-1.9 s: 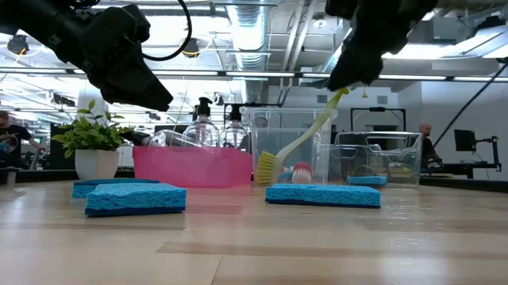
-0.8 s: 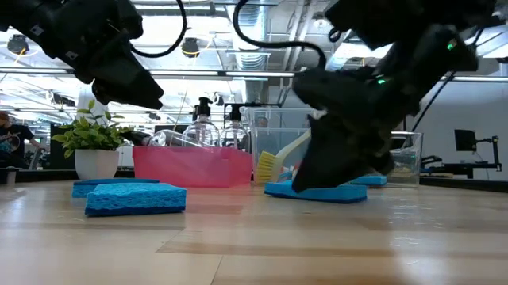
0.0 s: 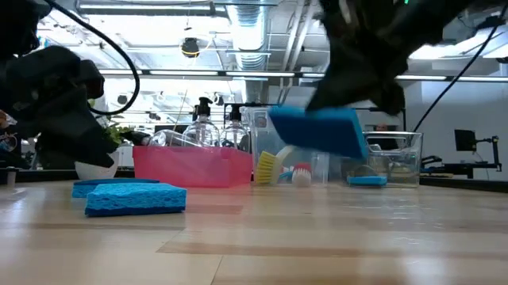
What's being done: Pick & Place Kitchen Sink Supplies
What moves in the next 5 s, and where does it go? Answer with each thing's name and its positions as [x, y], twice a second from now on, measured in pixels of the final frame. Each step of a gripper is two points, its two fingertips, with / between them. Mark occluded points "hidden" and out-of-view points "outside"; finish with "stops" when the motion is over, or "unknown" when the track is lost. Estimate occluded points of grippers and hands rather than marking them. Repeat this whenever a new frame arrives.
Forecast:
blue sponge: [318, 132] [318, 30] [356, 6] [387, 37] [398, 72] [380, 112] [361, 151] [350, 175] stops
left gripper: [110, 166]/[118, 147] [118, 155]/[123, 135] [136, 138]/[134, 109] [141, 128]/[145, 102] [146, 117]/[151, 91] [148, 105]/[152, 75] [151, 92]/[153, 59] [157, 75]/[155, 41] [169, 49]/[156, 18] [173, 42]/[155, 14] [152, 103]/[143, 85]
right gripper: [306, 111]/[312, 113] [313, 7]/[319, 9] outside outside [394, 50]/[400, 53] [381, 68]/[389, 70] [368, 85]/[378, 88] [357, 83]/[366, 82] [350, 49]/[354, 42] [343, 22]/[344, 9] [338, 15]/[339, 5]

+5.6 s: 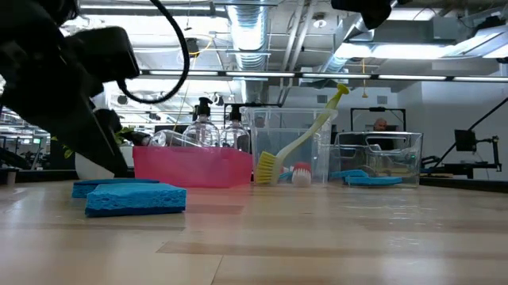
blue sponge: [136, 199] [173, 188] [168, 192] [169, 199] [170, 205] [171, 207] [188, 199] [217, 184] [249, 108] [281, 31] [285, 33]
left gripper: [125, 176]/[129, 170] [141, 192]/[152, 179] [131, 194]/[143, 180] [145, 189]/[154, 178] [158, 185]/[166, 176] [163, 192]/[171, 183] [173, 192]/[182, 182] [189, 185]/[196, 175] [221, 114]/[226, 106] [253, 43]/[256, 37] [255, 39]/[258, 33]
right gripper: [332, 7]/[333, 0] [335, 15]/[341, 0] [335, 15]/[341, 0] [336, 17]/[343, 3] [337, 19]/[344, 5] [339, 25]/[347, 10] [341, 28]/[346, 12] [341, 28]/[344, 12] [319, 36]/[319, 7] [297, 43]/[293, 2] [296, 41]/[282, 18]

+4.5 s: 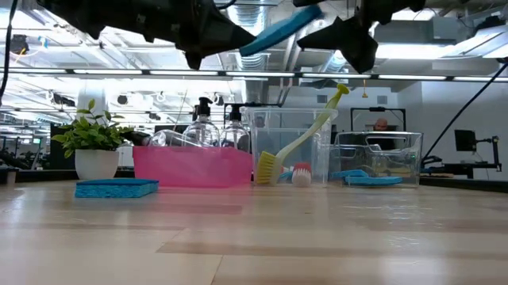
blue sponge: [281, 31] [285, 33] [286, 37] [312, 36] [344, 34] [384, 68] [374, 132] [373, 165] [375, 172] stops
left gripper: [253, 43]/[256, 37] [255, 39]/[258, 33] [256, 39]/[259, 34] [222, 57]/[225, 52] [179, 78]/[183, 73] [164, 109]/[168, 103] [159, 112]/[164, 106] [129, 123]/[135, 117] [99, 150]/[108, 142] [93, 191]/[108, 180] [94, 191]/[104, 185]
right gripper: [297, 43]/[293, 2] [296, 41]/[282, 18] [290, 38]/[280, 29] [314, 35]/[307, 30] [346, 32]/[340, 28] [385, 66]/[380, 63] [378, 86]/[368, 83] [375, 82]/[362, 77] [373, 71]/[361, 63] stops

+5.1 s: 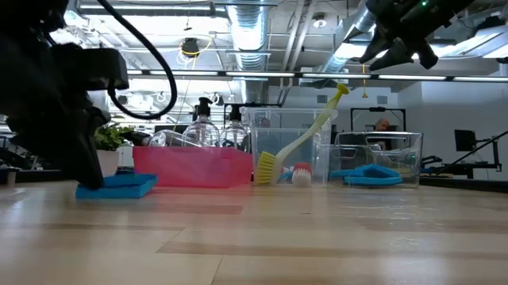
blue sponge: [117, 186] [141, 138] [161, 81] [174, 53] [182, 44] [190, 35] [197, 31] [221, 29] [315, 0] [346, 52] [366, 108]
left gripper: [94, 189]/[103, 184] [122, 113]/[129, 107] [139, 48]/[145, 41] [152, 17]/[157, 12] [162, 9]/[167, 6] [173, 2]/[177, 1] [176, 0]/[179, 0] [191, 6]/[186, 0] outside outside outside
right gripper: [371, 70]/[360, 62] [346, 43]/[346, 33] [318, 27]/[315, 16] [284, 21]/[280, 10] [244, 20]/[241, 10] [205, 20]/[201, 11] [196, 23]/[194, 16] [217, 19]/[214, 13] outside outside [363, 87]/[364, 84]

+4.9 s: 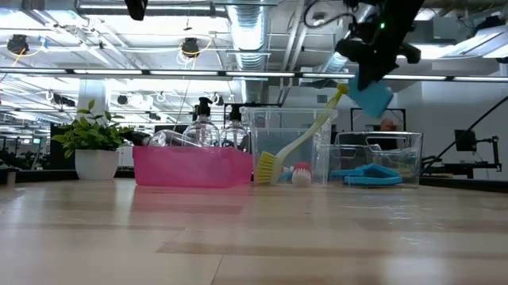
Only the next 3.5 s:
blue sponge: [370, 94] [351, 162] [355, 167] stops
left gripper: outside outside outside [136, 7]/[129, 4] [131, 23]/[124, 14] [126, 39]/[119, 23] [123, 39]/[114, 20] [126, 47]/[117, 30]
right gripper: [360, 89]/[364, 86] [375, 78]/[360, 76] [388, 43]/[378, 33] [400, 23]/[395, 7] [410, 24]/[412, 5] [420, 25]/[428, 2] [437, 69]/[448, 45] [434, 90]/[439, 69]

